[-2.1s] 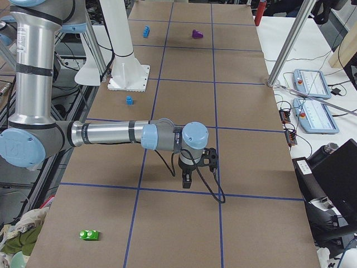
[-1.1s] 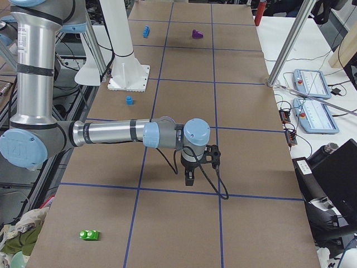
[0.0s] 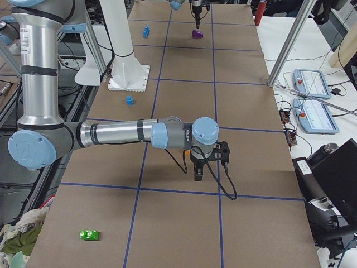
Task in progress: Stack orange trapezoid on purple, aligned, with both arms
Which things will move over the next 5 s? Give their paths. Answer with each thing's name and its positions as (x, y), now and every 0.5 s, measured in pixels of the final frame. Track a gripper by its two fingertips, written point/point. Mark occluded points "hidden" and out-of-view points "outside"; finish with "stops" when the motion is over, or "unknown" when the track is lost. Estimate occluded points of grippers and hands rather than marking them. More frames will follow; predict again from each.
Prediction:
purple trapezoid block: (197, 35) (197, 35) (197, 35) (197, 35) (198, 35) (200, 40) (203, 46) (205, 53) (207, 65) (208, 76) (207, 80)
robot's left gripper: (197, 25)/(197, 30) (194, 30)/(195, 36) (194, 31)/(195, 37) (194, 34)/(194, 38) (194, 35)/(194, 38) (197, 34)/(196, 36) (202, 40)/(200, 42) (203, 52)/(200, 53) (206, 68)/(203, 70) (205, 76)/(202, 78) (204, 79)/(201, 81)
robot's right gripper: (197, 157)/(197, 177) (197, 157)/(197, 176) (197, 157)/(197, 177) (197, 158)/(197, 177) (198, 158)/(197, 177) (197, 158)/(197, 177) (198, 157)/(198, 176) (200, 156)/(201, 175) (202, 154)/(203, 174) stops

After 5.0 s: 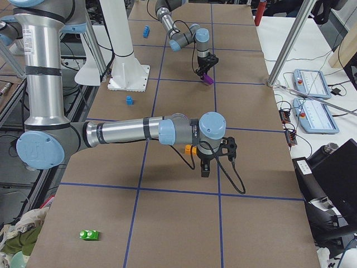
orange trapezoid block: (191, 150) (191, 150) (191, 150) (191, 150) (191, 150) (191, 150) (191, 150) (191, 150) (193, 146) (197, 138) (201, 130)
robot's left gripper: (204, 78)/(201, 81) (206, 79)/(201, 82) (210, 76)/(203, 82) (215, 68)/(207, 75) (220, 55)/(214, 61) (223, 44)/(217, 49) (222, 42)/(216, 48) (222, 42)/(216, 47) stops
robot's right gripper: (203, 153)/(204, 173) (205, 153)/(206, 173) (206, 152)/(207, 171) (208, 144)/(208, 162) (202, 138)/(201, 154) (192, 140)/(191, 155) (190, 140)/(190, 154) (191, 142)/(191, 156) (189, 144)/(189, 157) (190, 146)/(190, 154) (196, 137)/(196, 142)

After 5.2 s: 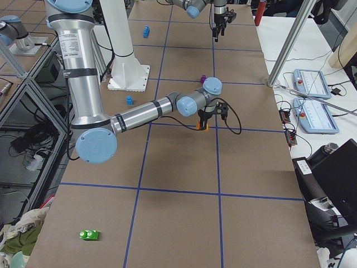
orange trapezoid block: (202, 126) (211, 94) (218, 64) (215, 68) (213, 71) (211, 73) (210, 74) (209, 74) stops
robot's left gripper: (221, 37)/(215, 43) (223, 26)/(217, 32) (220, 18)/(215, 24) stops
robot's right gripper: (202, 124)/(201, 129) (216, 85)/(215, 89) (217, 64)/(215, 67) (213, 67)/(210, 69) (211, 71)/(208, 73) (210, 72)/(207, 74) (209, 72)/(206, 74) (209, 74)/(206, 75) stops

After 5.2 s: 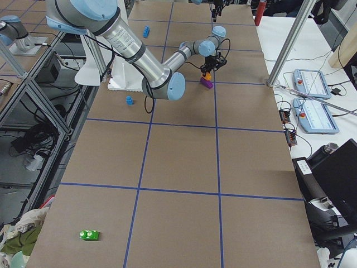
robot's right gripper: (207, 75)/(204, 77) (206, 75)/(203, 77) (206, 75)/(203, 77) (206, 76)/(203, 78) (205, 77)/(202, 78) (205, 77)/(201, 79) (204, 78)/(201, 79) (204, 78)/(201, 79) (207, 74)/(200, 78) (213, 60)/(204, 66) (212, 68)/(206, 77)

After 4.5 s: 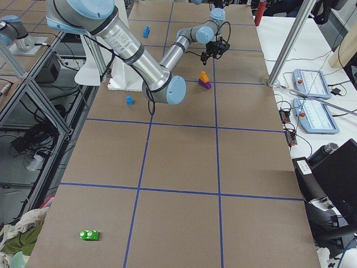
robot's left gripper: (218, 18)/(213, 24) (218, 13)/(213, 18) outside/(209, 5) outside outside stops
robot's right gripper: (213, 59)/(204, 66) (212, 70)/(207, 79) (214, 110)/(215, 123) (210, 130)/(209, 145) (204, 155)/(204, 173) (195, 169)/(194, 189) (191, 172)/(190, 193) (194, 175)/(193, 195) stops

